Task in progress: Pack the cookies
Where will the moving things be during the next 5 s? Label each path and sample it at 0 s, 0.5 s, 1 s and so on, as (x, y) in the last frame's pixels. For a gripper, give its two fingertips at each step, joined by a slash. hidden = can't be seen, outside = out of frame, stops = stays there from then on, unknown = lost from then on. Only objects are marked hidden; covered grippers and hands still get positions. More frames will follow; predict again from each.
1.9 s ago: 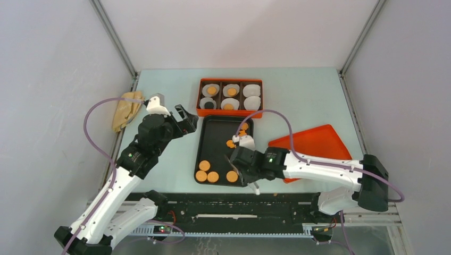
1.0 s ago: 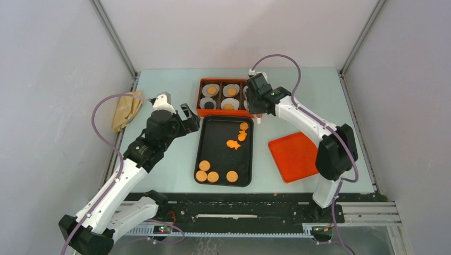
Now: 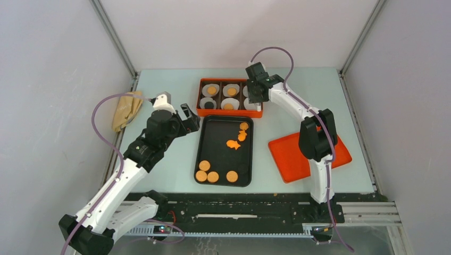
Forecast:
metal tongs: (254, 97) (256, 97) (244, 138) (233, 172) (228, 180) (230, 163) (242, 131) (255, 110) (258, 110) (261, 107) (266, 103)
round orange cookie: (204, 166) (204, 166) (204, 166) (204, 166) (206, 163) (213, 149) (229, 117) (247, 98) hidden hidden hidden
right gripper: (250, 99)/(259, 98) (251, 98)/(261, 97) (240, 143)/(250, 137) (230, 175)/(238, 168) (224, 182)/(232, 176) (226, 166)/(235, 161) (238, 134)/(247, 130) (251, 113)/(260, 110) (254, 114)/(263, 111) (257, 111)/(267, 109) (261, 107)/(271, 106)

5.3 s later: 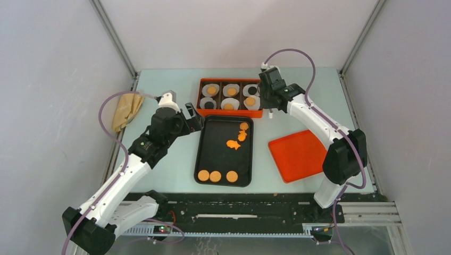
metal tongs: (268, 100) (276, 99) (283, 99) (289, 99) stops
orange box lid: (309, 154) (309, 154) (309, 154) (309, 154) (309, 154) (309, 154) (308, 153) (299, 146) (278, 133) (280, 123) (280, 124)
left gripper: (189, 104)/(204, 119) (190, 104)/(205, 120) (192, 105)/(206, 121) (194, 105)/(208, 121) (197, 103)/(210, 120) (200, 101)/(213, 119) (207, 99)/(219, 117) (217, 98)/(231, 117) (230, 104)/(245, 122) (233, 111)/(249, 125) (236, 115)/(249, 125)
right gripper: (264, 105)/(274, 104) (270, 104)/(282, 105) (276, 106)/(290, 108) (280, 112)/(295, 115) (277, 134)/(289, 134) (275, 157)/(283, 154) (272, 165)/(279, 161) (265, 162)/(273, 157) (256, 159)/(262, 153) (255, 153)/(260, 146) (252, 148)/(257, 142)

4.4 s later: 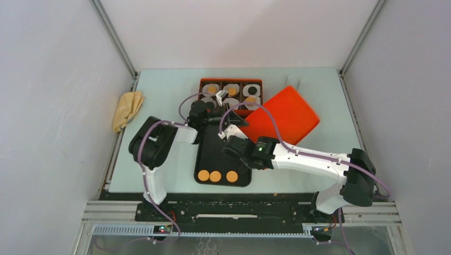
orange box lid: (280, 123) (280, 124) (276, 127) (271, 128) (269, 123) (269, 98) (251, 91) (234, 84) (226, 82) (230, 85) (234, 88)
left gripper: (233, 111)/(249, 125) (235, 114)/(249, 125) (236, 117)/(248, 127) (236, 116)/(247, 125) (219, 83)/(228, 85) (185, 84)/(192, 76) (184, 88)/(189, 86) (184, 92)/(187, 95) (189, 93)/(190, 100) (200, 93)/(202, 98) (212, 92)/(214, 97)
right gripper: (255, 154)/(261, 147) (252, 149)/(257, 143) (253, 151)/(256, 145) (254, 152)/(258, 145) (256, 143)/(260, 137) (271, 99)/(277, 93) (261, 87)/(267, 85) (249, 78)/(256, 80) (243, 74)/(251, 78) (249, 78)/(257, 82) (254, 82)/(263, 85)

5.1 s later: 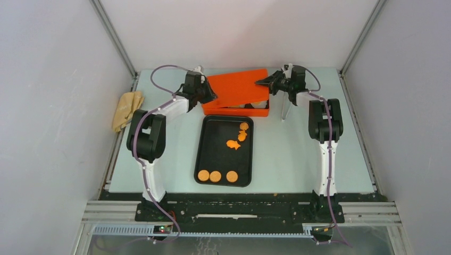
orange box lid: (235, 89) (239, 91) (239, 92) (239, 93) (238, 93) (238, 93) (244, 92) stops
orange cookie box with paper cups: (236, 97) (239, 97) (239, 97) (239, 97) (238, 97) (238, 97) (244, 96) stops
left gripper: (214, 93)/(217, 97) (226, 97)/(229, 101) (229, 97)/(232, 102) (223, 95)/(226, 99) (186, 83)/(189, 86) (201, 96)/(202, 101) (208, 98)/(209, 102) (210, 98)/(212, 102) (210, 97)/(212, 102) (204, 94)/(205, 101) (201, 97)/(202, 104)
right gripper: (255, 82)/(264, 86) (261, 82)/(271, 92) (270, 81)/(274, 90) (279, 80)/(284, 86) (279, 90)/(284, 92) (273, 97)/(278, 97) (276, 87)/(282, 90) (272, 91)/(278, 94) (269, 95)/(275, 98) (270, 93)/(276, 97) (272, 100)/(278, 103)

